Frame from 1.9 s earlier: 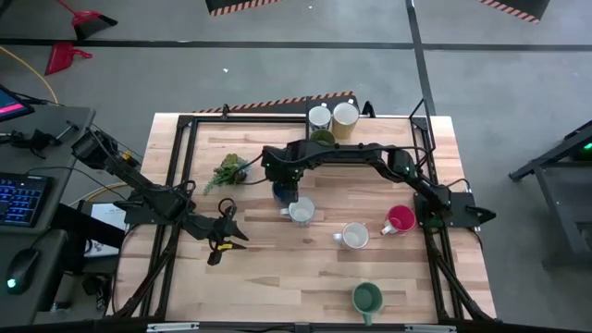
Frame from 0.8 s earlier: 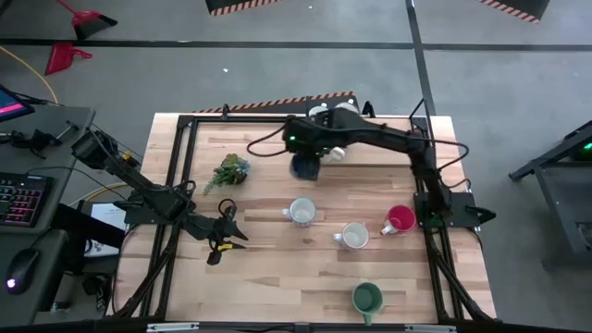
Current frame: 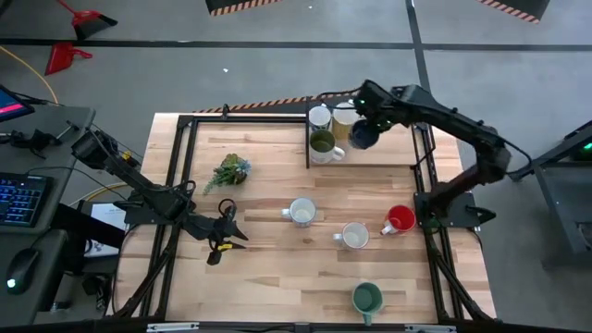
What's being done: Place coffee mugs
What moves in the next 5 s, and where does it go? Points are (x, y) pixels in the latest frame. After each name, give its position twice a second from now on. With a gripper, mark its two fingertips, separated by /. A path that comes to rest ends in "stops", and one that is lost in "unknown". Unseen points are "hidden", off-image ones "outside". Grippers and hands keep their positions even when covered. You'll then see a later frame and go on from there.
blue mug with white handle: (364, 135) (369, 143) (365, 142) (366, 142) (363, 143) (359, 145) (357, 146) (355, 146) stops
robot's right gripper: (368, 127)/(368, 127) (375, 139)/(375, 139) (373, 138)/(373, 138) (374, 140)/(374, 140) (368, 141)/(368, 141) (366, 144)/(366, 144) (365, 145)/(365, 145) (360, 145)/(363, 144) (356, 138)/(359, 137) (369, 125)/(373, 124) (377, 132)/(380, 131)

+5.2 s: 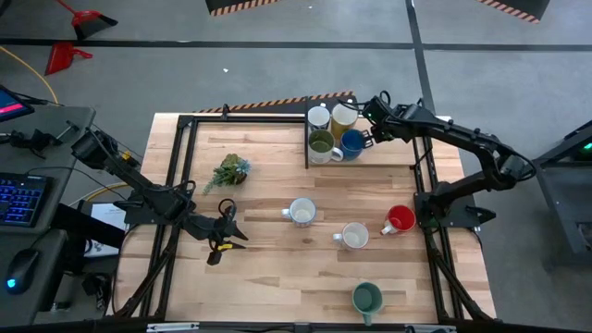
robot's right gripper: (378, 132)/(381, 131) (374, 137)/(378, 136) (369, 136)/(373, 135) (369, 141)/(372, 140) (365, 147)/(368, 145) (362, 151)/(365, 150) (357, 153)/(359, 151) (353, 157)/(355, 155) (354, 166)/(356, 164) (334, 185)/(336, 181) (327, 219)/(326, 215)

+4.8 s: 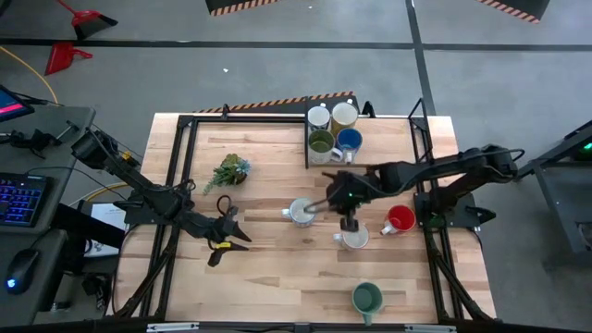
white mug with red pattern: (301, 212) (301, 212) (301, 212) (301, 212) (301, 212) (301, 212) (301, 212) (302, 211) (304, 210) (312, 207) (322, 204)
robot's left gripper: (251, 243)/(249, 250) (256, 236)/(254, 243) (258, 223)/(258, 230) (277, 196)/(278, 203) (300, 184)/(301, 192) (281, 209)/(281, 216) (277, 216)/(277, 223) (281, 218)/(281, 221) (290, 215)/(290, 215) (300, 210)/(300, 210) (311, 217)/(311, 217)
robot's right gripper: (330, 209)/(330, 205) (336, 225)/(335, 221) (366, 215)/(364, 211) (379, 215)/(377, 211) stops

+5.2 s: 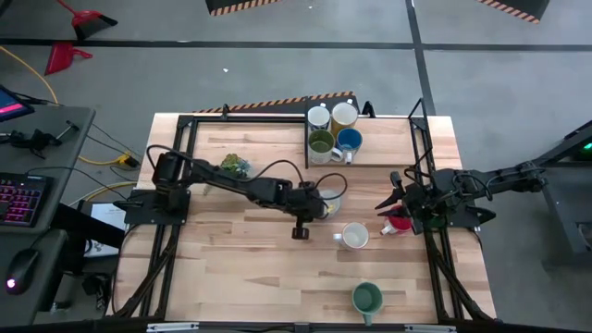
white mug with red pattern: (327, 203) (328, 202) (328, 202) (329, 201) (331, 199) (337, 196) (345, 194) stops
robot's left gripper: (318, 215)/(318, 215) (309, 218)/(309, 218) (311, 214)/(311, 214) (313, 213)/(313, 213) (319, 206)/(319, 206) (324, 200)/(324, 200) (333, 194)/(333, 194) (338, 189)/(338, 189) (283, 188)/(283, 188) (255, 232)/(255, 232) (264, 215)/(264, 215)
robot's right gripper: (377, 214)/(375, 210) (377, 214)/(376, 210) (377, 215)/(376, 210) (377, 215)/(376, 211) (377, 215)/(376, 211) (377, 215)/(376, 211) (377, 215)/(376, 211) (377, 214)/(375, 210) (373, 202)/(372, 197) (372, 201)/(372, 197) (365, 178)/(366, 174)

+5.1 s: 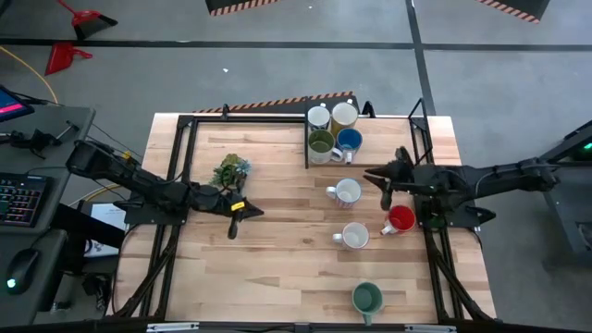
white mug with red pattern: (346, 193) (346, 193) (346, 193) (346, 193) (346, 194) (347, 194) (348, 179) (364, 125) (372, 116) (378, 118) (379, 120)
robot's right gripper: (363, 175)/(364, 172) (358, 179)/(359, 175) (347, 186)/(348, 177) (346, 188)/(347, 179) (345, 191)/(347, 183) (346, 190)/(346, 190) (343, 176)/(343, 176) (361, 119)/(361, 119) (386, 110)/(386, 110) (386, 117)/(386, 117) (385, 121)/(385, 121)

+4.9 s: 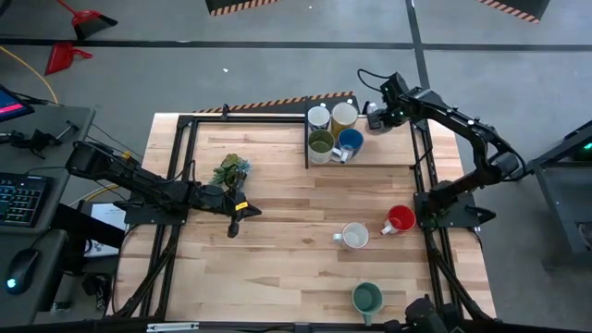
white mug with red pattern: (379, 120) (376, 119) (375, 125) (374, 128) stops
robot's right gripper: (385, 121)/(385, 121) (383, 120)/(383, 120) (382, 123)/(382, 123) (382, 128)/(382, 128) (381, 128)/(381, 128) (380, 130)/(380, 130) (380, 130)/(381, 130) (377, 126)/(381, 125) (374, 124)/(379, 122) (376, 117)/(381, 116) (381, 133)/(385, 131)

